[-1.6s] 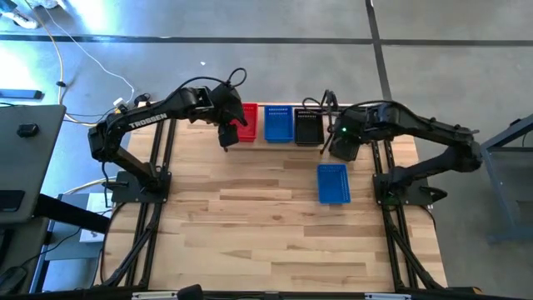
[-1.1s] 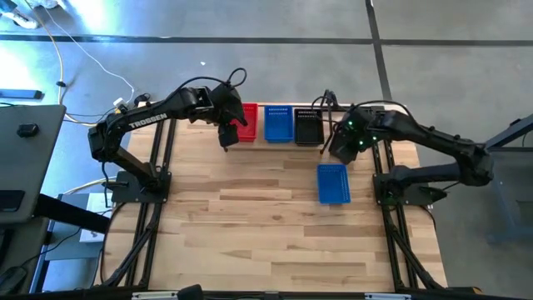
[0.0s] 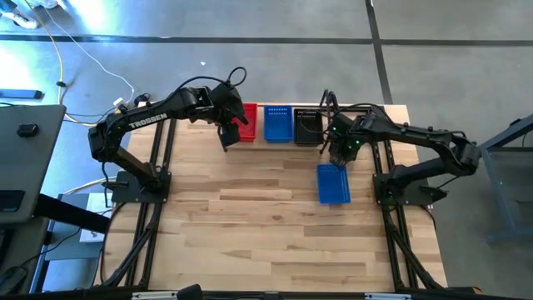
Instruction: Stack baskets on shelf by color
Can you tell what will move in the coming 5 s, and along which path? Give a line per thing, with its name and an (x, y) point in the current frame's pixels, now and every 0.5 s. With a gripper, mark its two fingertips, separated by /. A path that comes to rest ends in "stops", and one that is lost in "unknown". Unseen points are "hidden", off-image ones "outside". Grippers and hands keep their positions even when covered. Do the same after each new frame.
black plastic basket: (346, 141) (346, 141) (346, 141) (346, 141) (346, 141) (348, 139) (353, 127) (359, 101) (360, 83) (344, 83) (323, 95)
robot's right gripper: (337, 155)/(340, 150) (344, 147)/(348, 143) (356, 136)/(363, 135) (360, 138)/(366, 139) (353, 144)/(358, 147) (358, 143)/(358, 143) (363, 133)/(363, 133) (372, 113)/(372, 113) (367, 90)/(367, 90) (356, 87)/(356, 87) (336, 97)/(336, 97)

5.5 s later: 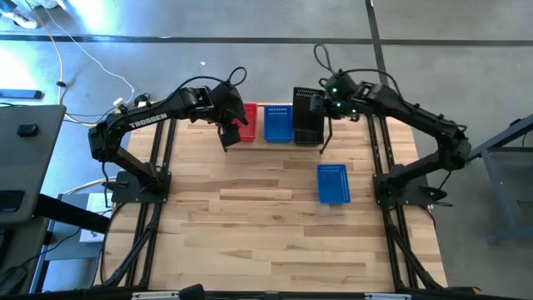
black plastic basket: (309, 109) (308, 121) (310, 120) (309, 122) stops
robot's left gripper: (236, 116)/(239, 126) (236, 116)/(239, 126) (236, 116)/(239, 126) (236, 116)/(239, 126) (236, 115)/(238, 126) (236, 116)/(238, 126) (238, 123)/(240, 133) (236, 125)/(238, 135) (237, 129)/(241, 139) (239, 136)/(243, 145) (240, 139)/(244, 148)
robot's right gripper: (321, 111)/(321, 111) (320, 120)/(320, 120) (322, 119)/(322, 119) (321, 121)/(321, 121) (317, 118)/(320, 118) (313, 116)/(317, 115) (312, 145)/(315, 143) (325, 176)/(328, 173) (337, 200)/(339, 196) (341, 206)/(341, 202) (342, 207)/(342, 202)

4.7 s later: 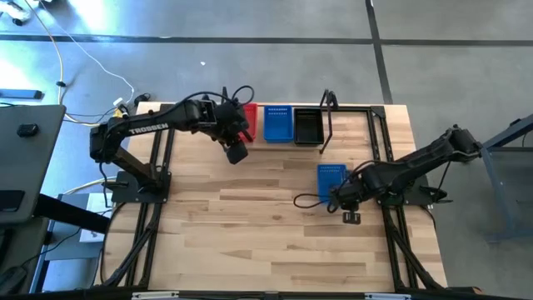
blue plastic basket: (333, 183) (331, 185) (329, 187) (309, 171) (288, 149) (280, 123) (280, 119) (280, 124) stops
robot's left gripper: (240, 139)/(244, 148) (240, 139)/(244, 148) (238, 139)/(242, 150) (237, 142)/(238, 153) (231, 150)/(233, 161) (230, 150)/(232, 160) (230, 150)/(232, 159) (231, 149)/(233, 159) (231, 150)/(233, 160) (235, 157)/(236, 168) (227, 165)/(227, 176)
robot's right gripper: (341, 205)/(341, 200) (342, 206)/(342, 202) (336, 206)/(336, 206) (313, 194)/(313, 194) (293, 165)/(293, 165) (287, 139)/(287, 139) (287, 134)/(287, 134) (286, 136)/(286, 133) (280, 133)/(281, 128) (278, 123)/(280, 118) (274, 109)/(277, 104)

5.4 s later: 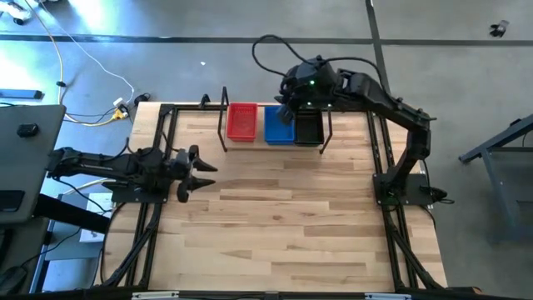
robot's right gripper: (275, 98)/(279, 93) (298, 84)/(302, 79) (350, 94)/(354, 89) (359, 123)/(362, 118) (345, 145)/(346, 139) (338, 159)/(339, 154) (340, 165)/(340, 160) (335, 171)/(336, 167) stops

